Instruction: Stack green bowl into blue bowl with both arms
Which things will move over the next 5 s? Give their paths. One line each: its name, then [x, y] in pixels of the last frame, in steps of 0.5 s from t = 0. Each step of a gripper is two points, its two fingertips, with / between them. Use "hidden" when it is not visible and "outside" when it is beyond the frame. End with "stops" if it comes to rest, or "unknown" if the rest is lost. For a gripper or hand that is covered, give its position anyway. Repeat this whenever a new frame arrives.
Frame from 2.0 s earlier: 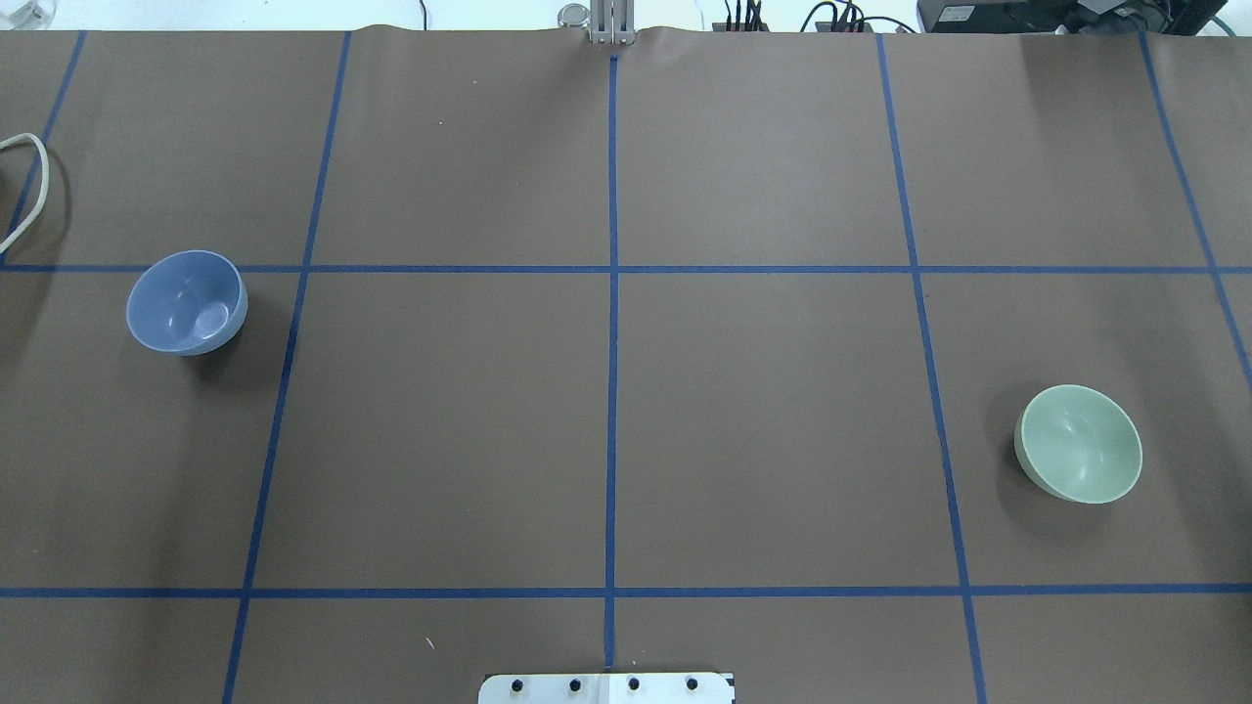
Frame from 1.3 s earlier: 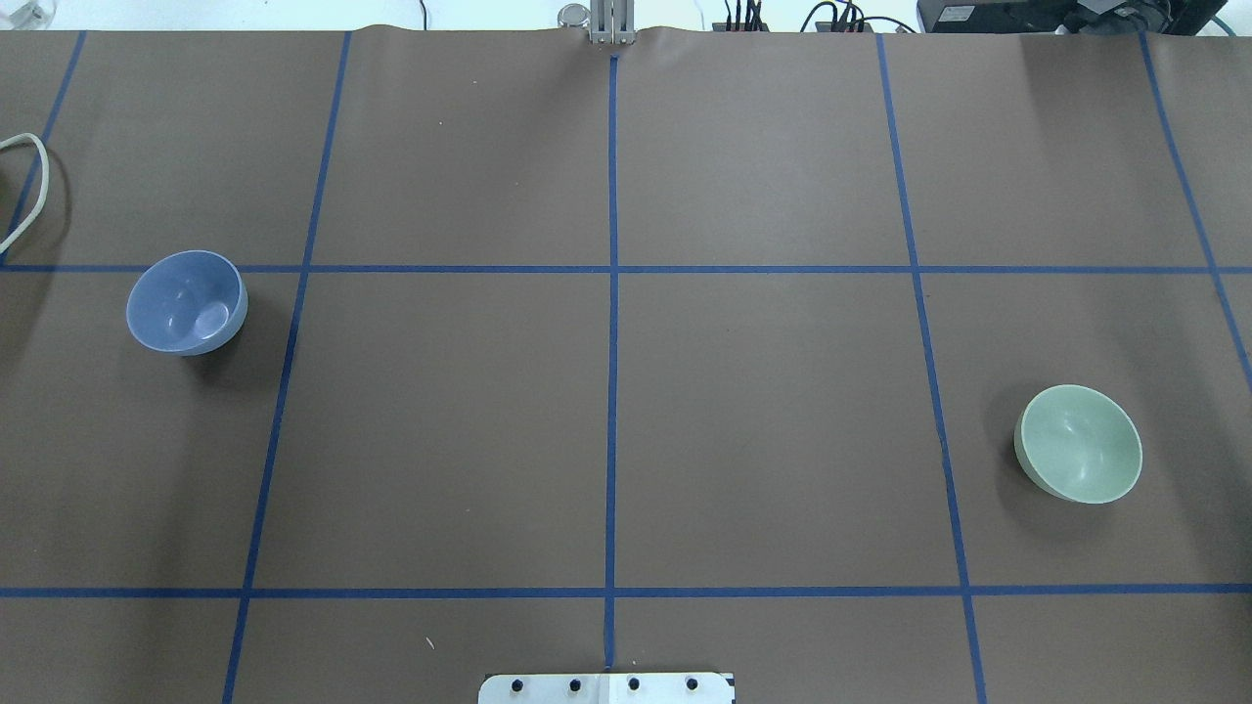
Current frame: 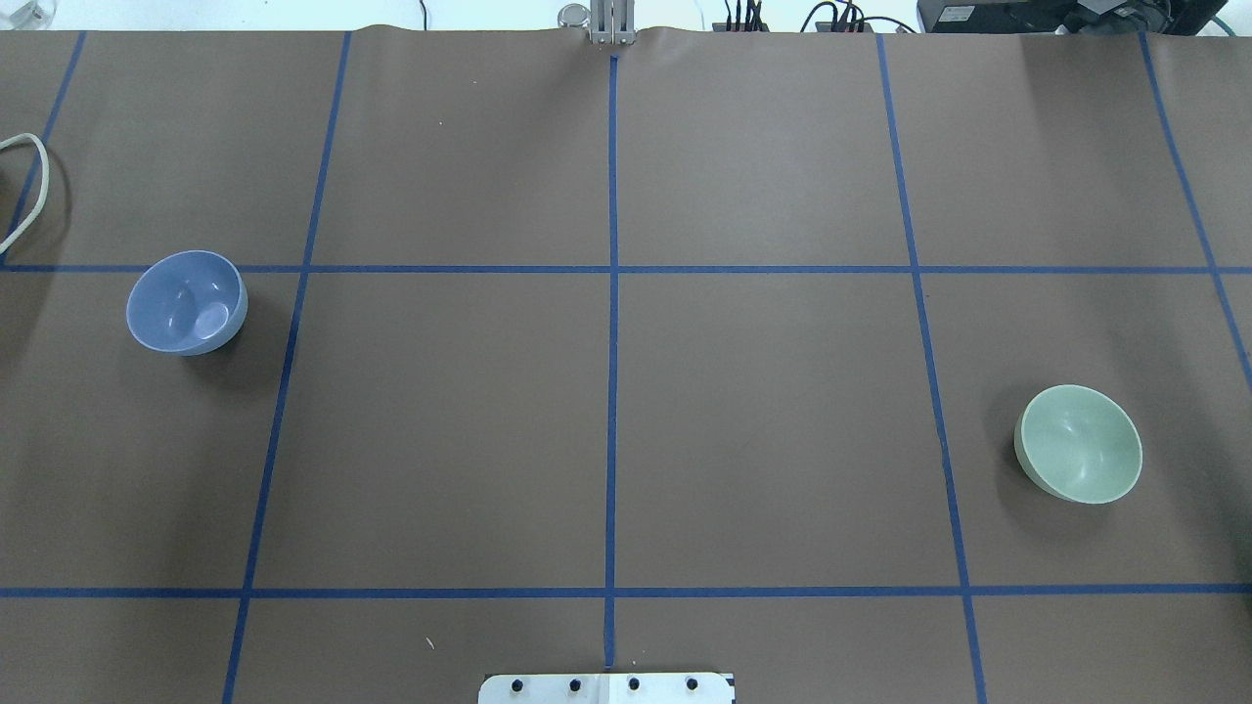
blue bowl: [188, 303] [188, 303] [188, 303] [188, 303] [188, 303] [188, 303] [188, 303] [188, 303] [188, 303] [195, 298] [228, 275]
robot's left gripper: outside outside outside outside outside outside outside [19, 222]/[83, 237] [97, 260]/[157, 275] [138, 281]/[160, 287] [169, 272]/[172, 273]
robot's right gripper: outside outside outside outside outside outside outside [1215, 237]/outside stops

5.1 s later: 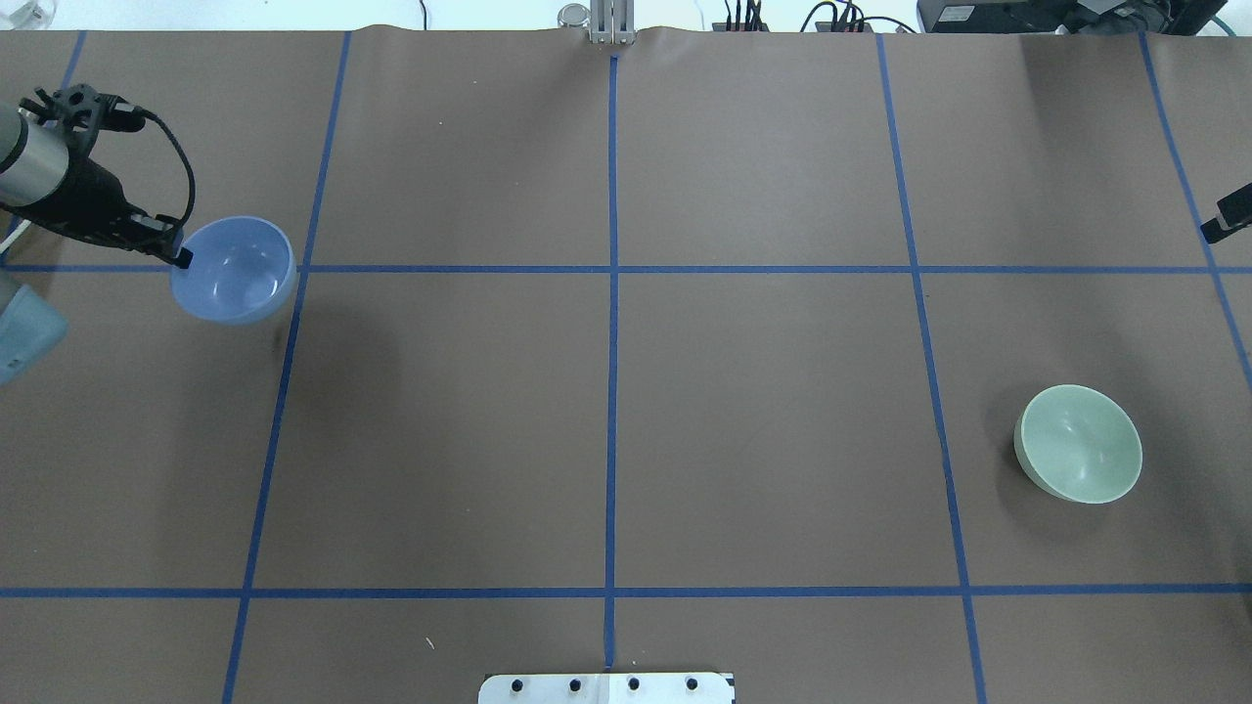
blue bowl: [235, 270] [395, 244] [538, 307] [605, 365] [607, 376] [610, 386] stops
robot's left gripper: [182, 262]/[185, 263] [328, 238]/[331, 237] [494, 321]/[497, 321] [550, 376]/[553, 376] [555, 389]/[559, 389] [505, 358]/[571, 353] [319, 265]/[397, 270] outside/[75, 227] outside outside outside
robot's right gripper: [1209, 236]/outside [1207, 234]/outside [1207, 234]/outside [1207, 235]/outside [1207, 234]/outside [1205, 232]/outside [1179, 230]/[1250, 219] [1141, 253]/[1212, 240] [1099, 327]/[1167, 310] [1100, 399]/[1160, 377] [1093, 423]/[1140, 404]

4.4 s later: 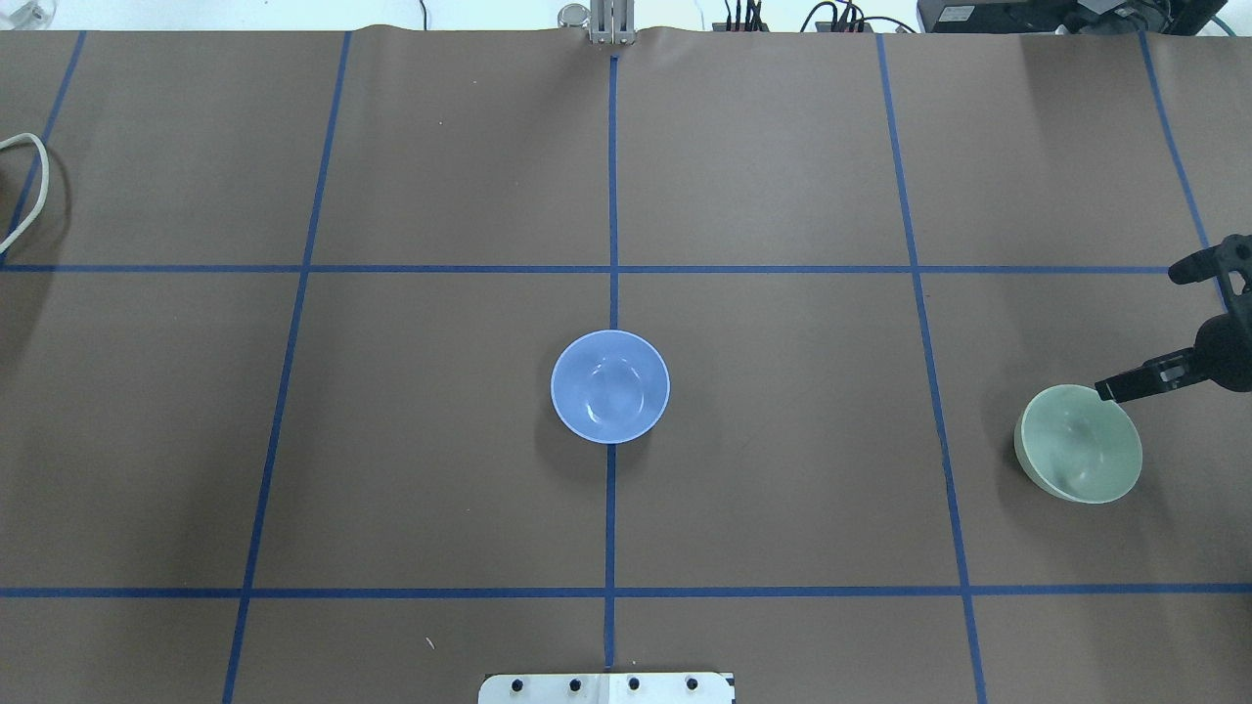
green bowl: [1078, 444] [1073, 441] [1068, 439] [1001, 381] [911, 303] [797, 314] [675, 354] [612, 380] stops
robot's right gripper: [1100, 389]/[1163, 367] [1093, 421]/[1145, 400] [1100, 423]/[1115, 417] [1088, 403]/[1091, 402] [972, 308]/[975, 308] [800, 277]/[804, 278] [678, 352]/[682, 353] [669, 387]/[672, 388] stops

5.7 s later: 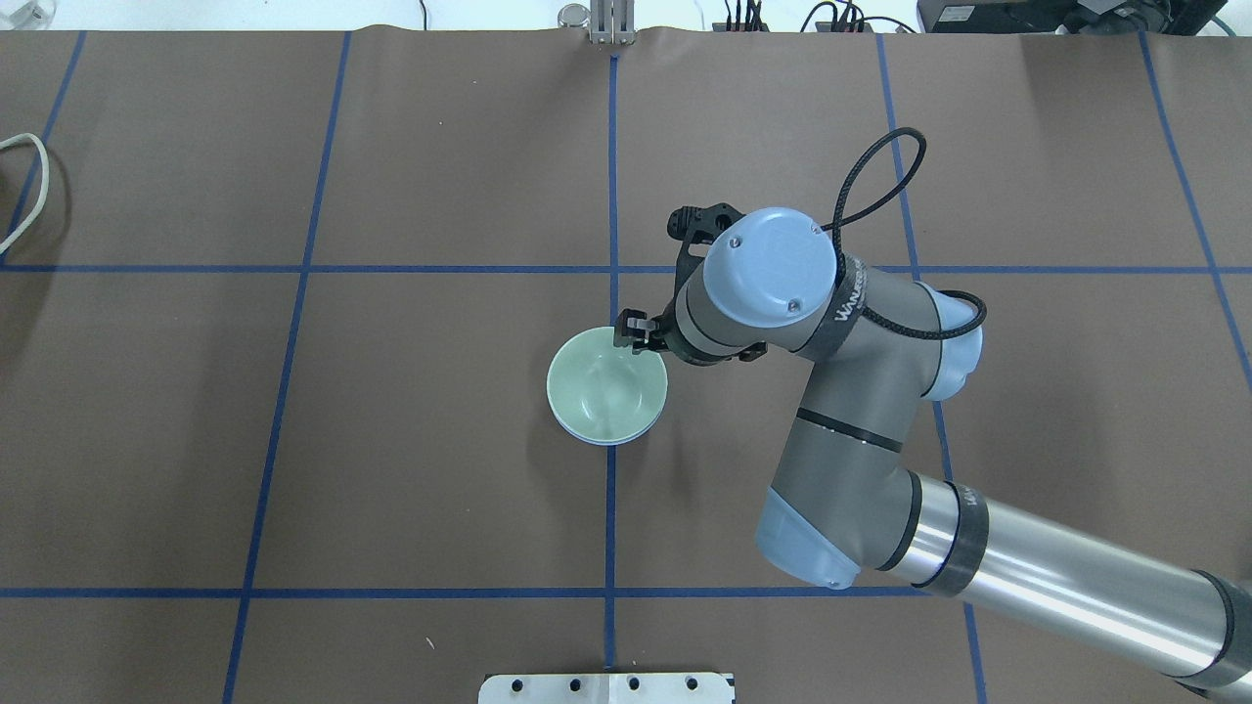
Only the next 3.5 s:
robot's right gripper: [643, 344]/[710, 351] [768, 215]/[844, 220] [979, 135]/[1054, 128] [1206, 168]/outside outside outside stops

